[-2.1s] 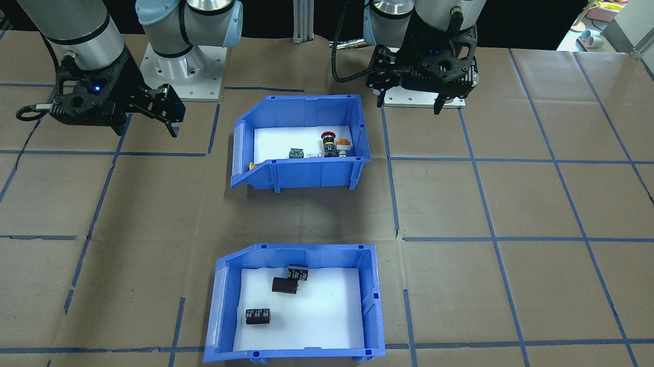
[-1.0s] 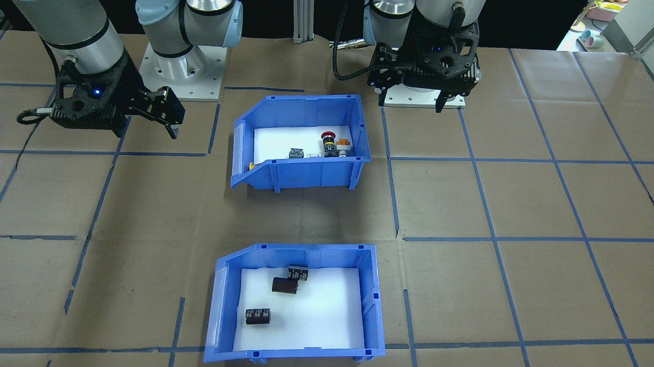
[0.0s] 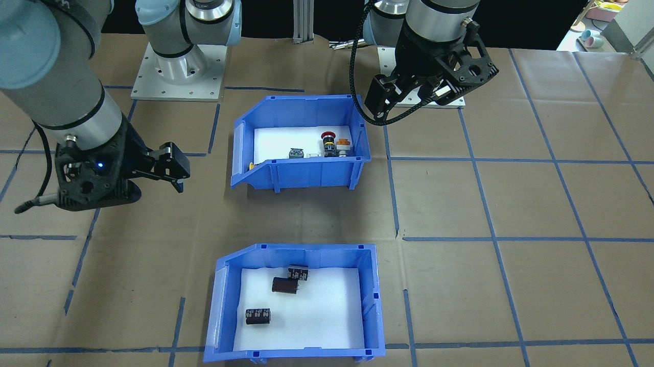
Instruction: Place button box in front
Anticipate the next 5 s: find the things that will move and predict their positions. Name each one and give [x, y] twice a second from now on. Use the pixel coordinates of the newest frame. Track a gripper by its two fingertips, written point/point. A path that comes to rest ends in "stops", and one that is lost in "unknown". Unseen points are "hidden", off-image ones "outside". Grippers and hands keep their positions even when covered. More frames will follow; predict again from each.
blue bin with push buttons: [301, 143] [301, 143] [301, 143] [301, 143] [301, 143] [301, 143] [301, 143] [301, 143] [313, 146] [340, 175] [337, 221]
blue bin with black capacitors: [295, 303] [295, 303] [295, 303] [295, 303] [295, 303] [295, 303] [293, 307] [289, 316] [231, 329] [142, 322] [100, 289]
robot's left gripper: [421, 101]/[381, 122] [384, 86]/[357, 118] [340, 83]/[327, 117] [320, 90]/[318, 121] [320, 82]/[321, 112] [317, 85]/[318, 114] [308, 105]/[309, 121] [308, 114]/[308, 114] [313, 114]/[313, 114] [342, 135]/[342, 135] [350, 187]/[350, 187]
robot's right gripper: [179, 188]/[125, 196] [230, 203]/[184, 231] [272, 198]/[251, 241] [298, 203]/[292, 246] [312, 215]/[312, 256] [315, 243]/[315, 258] [309, 253]/[309, 255] [305, 266]/[305, 268] [258, 282]/[258, 284] [162, 281]/[161, 284] [109, 238]/[108, 241]

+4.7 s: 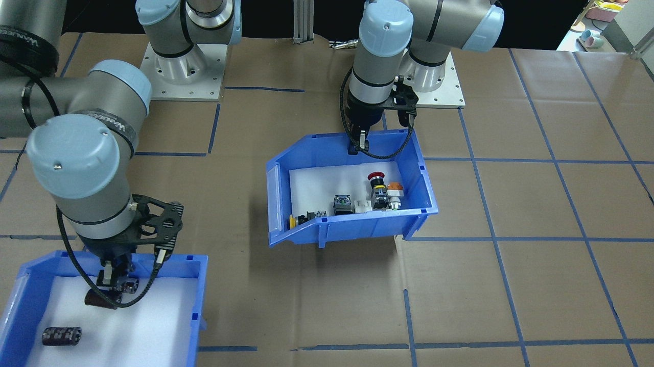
blue bin with push buttons: [352, 190] [329, 241] [307, 289] [303, 293] stops
blue bin with black capacitors: [105, 317] [96, 272] [88, 229] [93, 216] [102, 204] [113, 192] [123, 182] [132, 180] [174, 171] [209, 166] [240, 162]
robot's left gripper: [351, 152]/[351, 152] [343, 211]/[343, 211] [318, 245]/[318, 245] [313, 249]/[312, 250] [310, 254]/[310, 255] [311, 247]/[310, 260] [312, 229]/[312, 267] [315, 220]/[314, 259] [380, 177]/[361, 213] [468, 119]/[427, 138] [505, 94]/[453, 96]
robot's right gripper: [134, 267]/[133, 270] [103, 221]/[102, 223] [102, 182]/[101, 184] [105, 170]/[104, 172] [115, 160]/[115, 162] [124, 150]/[124, 153] [137, 140]/[136, 142] [144, 139]/[143, 141] [184, 133]/[183, 135] [229, 120]/[228, 122] [263, 117]/[263, 119]

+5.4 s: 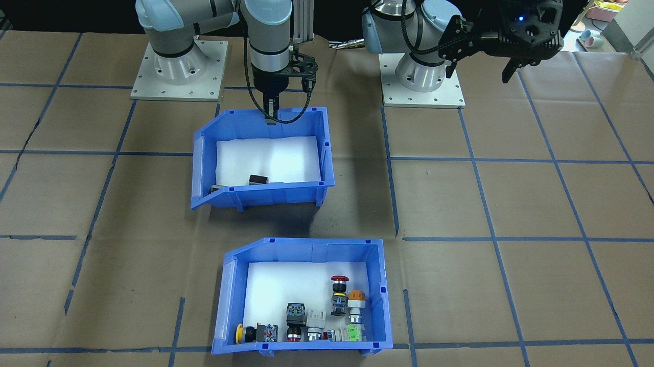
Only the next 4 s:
robot's left gripper: [504, 79]/[451, 75] [502, 60]/[450, 58] [504, 64]/[451, 60] [504, 75]/[451, 70] [494, 85]/[443, 80] [483, 94]/[433, 88] stops
robot's right gripper: [272, 121]/[272, 124] [271, 109]/[269, 134] [273, 105]/[270, 133] [269, 103]/[261, 131] [223, 116]/[190, 139] [184, 124]/[136, 134] [184, 114]/[134, 117] [182, 114]/[133, 113] [179, 115]/[129, 112]

